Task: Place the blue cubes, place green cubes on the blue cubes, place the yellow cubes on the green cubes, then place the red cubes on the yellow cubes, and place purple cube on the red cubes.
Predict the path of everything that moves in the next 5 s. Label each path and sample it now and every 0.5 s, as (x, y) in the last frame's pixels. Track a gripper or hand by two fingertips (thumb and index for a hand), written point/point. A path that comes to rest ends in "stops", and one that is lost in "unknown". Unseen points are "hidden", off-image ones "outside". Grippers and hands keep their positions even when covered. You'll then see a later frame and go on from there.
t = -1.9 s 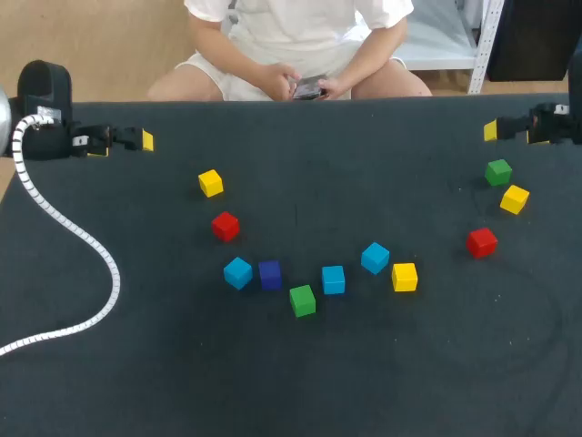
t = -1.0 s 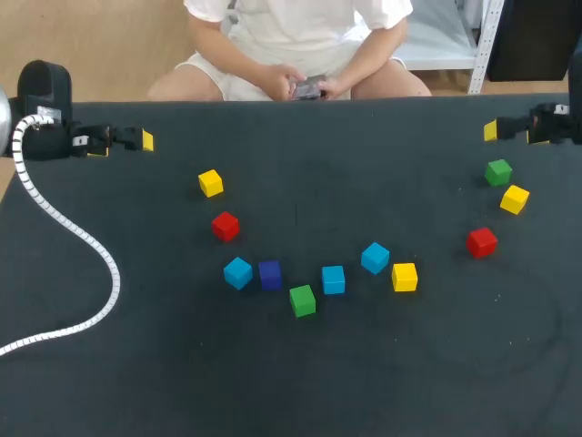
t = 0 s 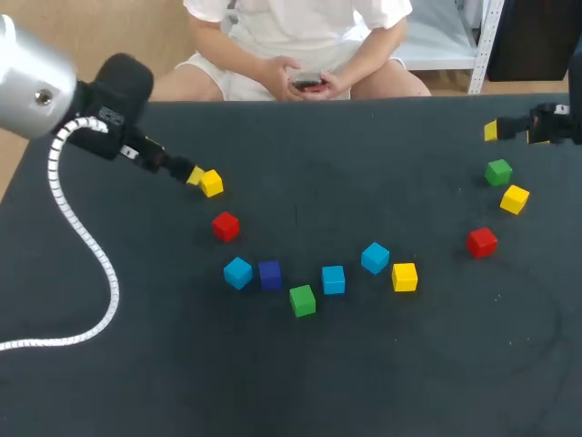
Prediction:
hand on the left: (300, 66)/(301, 96) (301, 70)/(298, 98) (299, 70)/(295, 97) outside outside outside outside outside outside (296, 76)/(288, 95) (294, 77)/(286, 95)
hand on the right: (321, 76)/(305, 90) (321, 79)/(307, 95) (321, 82)/(315, 98) (317, 86)/(317, 98) (311, 87)/(315, 98) (307, 87)/(311, 98) (311, 87)/(314, 98) (313, 86)/(316, 98) stops
robot's left gripper: (158, 154)/(195, 176) (168, 155)/(206, 177) (176, 152)/(212, 178) (222, 159)/(245, 197) (243, 152)/(258, 191) (236, 158)/(253, 197) (237, 158)/(253, 196) (238, 148)/(241, 188) (256, 146)/(257, 185) (255, 155)/(260, 193) (255, 154)/(261, 193)

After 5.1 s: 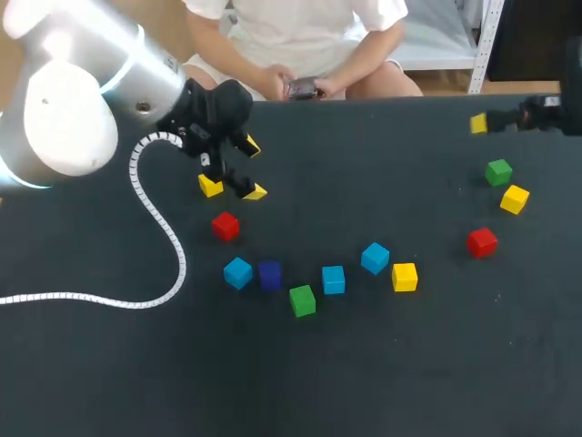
robot's right gripper: (479, 128)/(520, 127) (421, 164)/(452, 136) (397, 215)/(408, 171) (372, 233)/(366, 191) (380, 229)/(366, 195) (380, 227)/(365, 194) (361, 242)/(344, 205) (359, 277)/(344, 235) (370, 302)/(355, 258) (363, 308)/(351, 264) (361, 304)/(348, 261)

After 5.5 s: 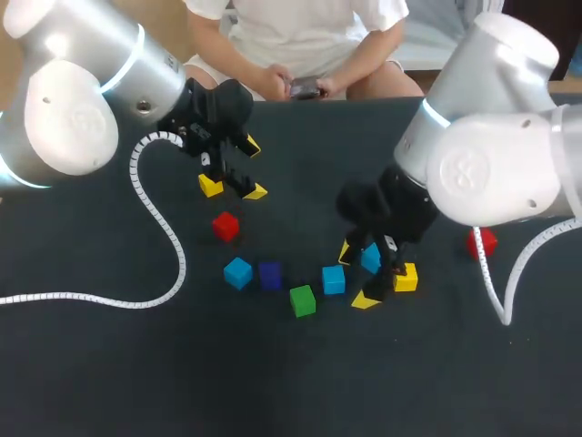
light blue cube: (334, 280) (334, 280) (334, 280) (334, 280) (334, 280) (338, 253) (343, 218) (346, 191) (342, 194) (326, 214) (332, 216)
robot's right gripper: (357, 304)/(345, 263) (349, 303)/(336, 262) (346, 297)/(334, 258) (342, 296)/(333, 265) (340, 287)/(337, 273) (351, 264)/(349, 250) (357, 213)/(355, 199) (348, 195)/(346, 182) (349, 194)/(347, 181) (332, 218)/(330, 205) (338, 220)/(336, 208)

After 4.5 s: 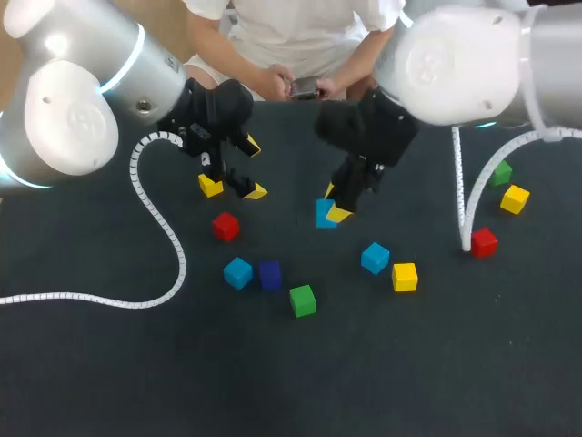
robot's right gripper: (332, 218)/(330, 205) (338, 220)/(336, 208) (338, 229)/(337, 217) (336, 228)/(336, 215) (330, 222)/(330, 209) (332, 225)/(331, 213) (329, 222)/(327, 210) stops

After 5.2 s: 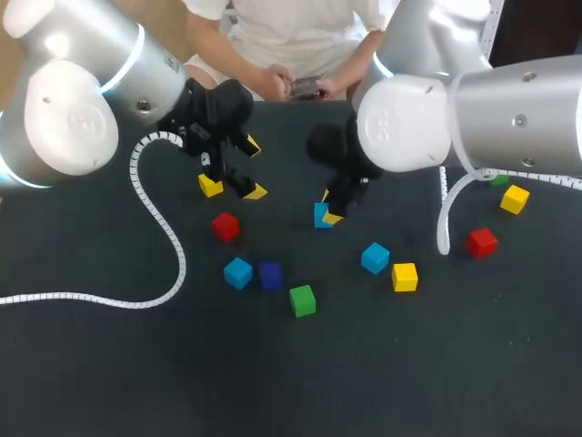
robot's right gripper: (328, 221)/(327, 208) (329, 220)/(329, 208) (328, 221)/(327, 209) (328, 227)/(327, 203) (342, 217)/(339, 183) (369, 217)/(357, 181) (388, 224)/(367, 190) (386, 235)/(362, 199) (388, 247)/(364, 209) (389, 243)/(366, 205) (383, 247)/(353, 210)

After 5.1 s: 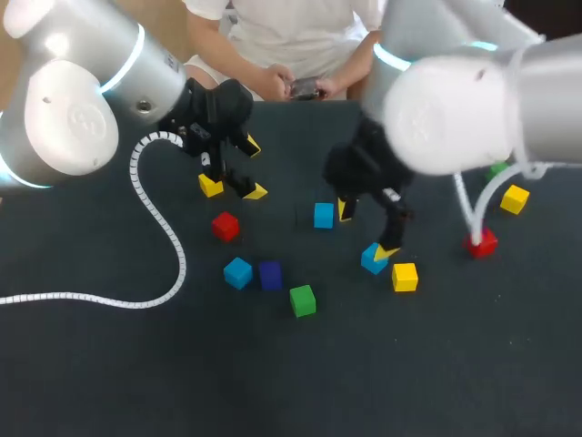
robot's right gripper: (378, 255)/(346, 219) (395, 270)/(362, 233) (393, 276)/(359, 236) (390, 271)/(361, 232) (379, 280)/(355, 241) (407, 288)/(387, 249) (405, 280)/(384, 239) (386, 274)/(366, 233) (379, 273)/(360, 234) (382, 277)/(364, 238) (383, 275)/(365, 236)

